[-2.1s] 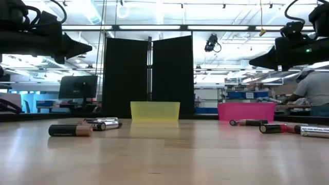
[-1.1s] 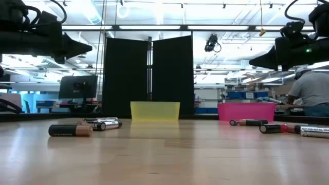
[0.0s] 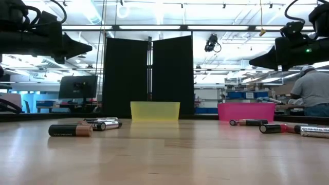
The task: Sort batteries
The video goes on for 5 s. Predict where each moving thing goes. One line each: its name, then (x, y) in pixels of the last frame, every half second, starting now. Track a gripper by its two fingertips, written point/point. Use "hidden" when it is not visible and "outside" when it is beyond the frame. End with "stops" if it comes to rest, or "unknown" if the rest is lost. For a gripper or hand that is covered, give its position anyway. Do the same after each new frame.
black and copper battery: (258, 123) (258, 123) (258, 123) (258, 123) (258, 123) (258, 123) (258, 123) (258, 123) (246, 111) (228, 92) (191, 77)
robot's right gripper: (249, 64)/(250, 64) (250, 43)/(251, 44) (244, 40)/(244, 40) (232, 51)/(232, 52) (247, 77)/(247, 77) (255, 101)/(256, 101) (263, 118)/(262, 117) (263, 127)/(263, 125) (266, 127)/(266, 126) (252, 103)/(253, 103) (194, 79)/(195, 79)

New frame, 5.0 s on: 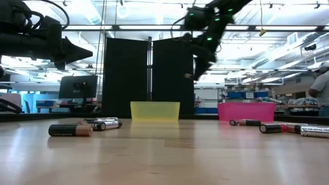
black and copper battery: (191, 77) (169, 85) (168, 104) hidden hidden hidden hidden hidden hidden hidden hidden
robot's left gripper: (93, 55)/(93, 54) (93, 56)/(93, 56) (93, 56)/(93, 56) (93, 57)/(93, 57) (93, 58)/(93, 58) (93, 58)/(93, 58) (93, 58)/(93, 58) (93, 65)/(93, 65) (94, 76)/(94, 76) (101, 82)/(101, 81) (106, 102)/(107, 101)
robot's right gripper: (194, 79)/(195, 79) (171, 87)/(172, 87) (171, 105)/(172, 105) (172, 110)/(173, 111) (172, 112)/(173, 112) (172, 112)/(174, 111) (166, 87)/(166, 87) (167, 89)/(167, 89) (188, 83)/(188, 83) (205, 82)/(205, 82) (206, 83)/(206, 83)

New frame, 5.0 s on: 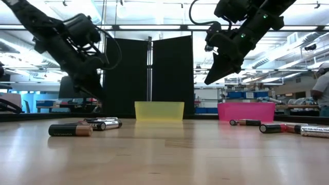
slim silver battery: (107, 120) (107, 120) (111, 119) (125, 105) (154, 49) (164, 16) (171, 11) (178, 6) (179, 5) (182, 7) (216, 53)
robot's left gripper: (106, 102)/(107, 101) (105, 117)/(108, 115) (104, 122)/(105, 122) (124, 108)/(125, 108) (151, 49)/(151, 48) (165, 22)/(164, 20) (174, 15)/(173, 13) (178, 9)/(177, 7) (178, 12)/(178, 9) (179, 30)/(178, 25) (163, 51)/(163, 48)
robot's right gripper: (206, 83)/(206, 83) (206, 83)/(206, 83) (206, 83)/(206, 83) (201, 87)/(201, 87) (184, 40)/(184, 41) (177, 5)/(178, 12) outside/(178, 4) outside/(178, 1) outside/(178, 0) (181, 1)/(182, 3) (214, 52)/(215, 53)

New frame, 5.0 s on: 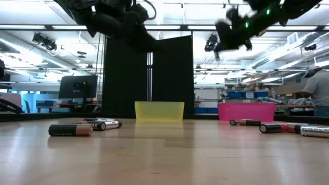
slim silver battery: (216, 53) (234, 94) hidden hidden hidden hidden hidden hidden hidden hidden hidden
robot's left gripper: (163, 51)/(163, 48) (159, 58)/(159, 55) (160, 58)/(159, 55) (159, 60)/(158, 57) (157, 59)/(156, 56) (149, 57)/(148, 56) (139, 66)/(139, 66) (142, 70)/(142, 69) (149, 63)/(149, 63) (158, 53)/(158, 53) (164, 57)/(164, 57)
robot's right gripper: (214, 52)/(215, 53) (234, 100)/(236, 100) (237, 111)/(239, 110) (236, 113)/(240, 113) (234, 96)/(237, 96) (214, 86)/(214, 86) (205, 83)/(205, 83) (196, 84)/(197, 84) stops

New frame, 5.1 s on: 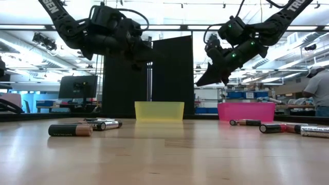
Duracell AA battery: (70, 131) (70, 131) (70, 131) (70, 131) (70, 131) (70, 131) (70, 131) (70, 131) (70, 131) (69, 131) (64, 132)
robot's left gripper: (163, 56)/(163, 56) (155, 69)/(155, 68) (127, 71)/(127, 71) (95, 82)/(94, 81) (88, 103)/(83, 103) (86, 107)/(78, 107) (85, 105)/(76, 104) (88, 116)/(74, 117) (90, 124)/(75, 127) (86, 126)/(79, 127) (84, 126)/(80, 127)

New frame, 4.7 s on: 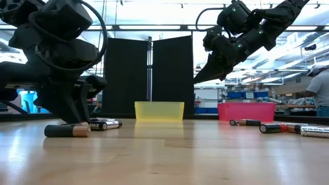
Energizer MAX battery: (95, 126) (94, 126) (95, 117) (80, 89) (39, 63) hidden hidden hidden hidden hidden hidden
robot's left gripper: (86, 126)/(81, 127) (83, 125)/(79, 127) (85, 114)/(81, 115) (72, 86)/(67, 86) (27, 61)/(22, 60) outside outside outside outside outside outside

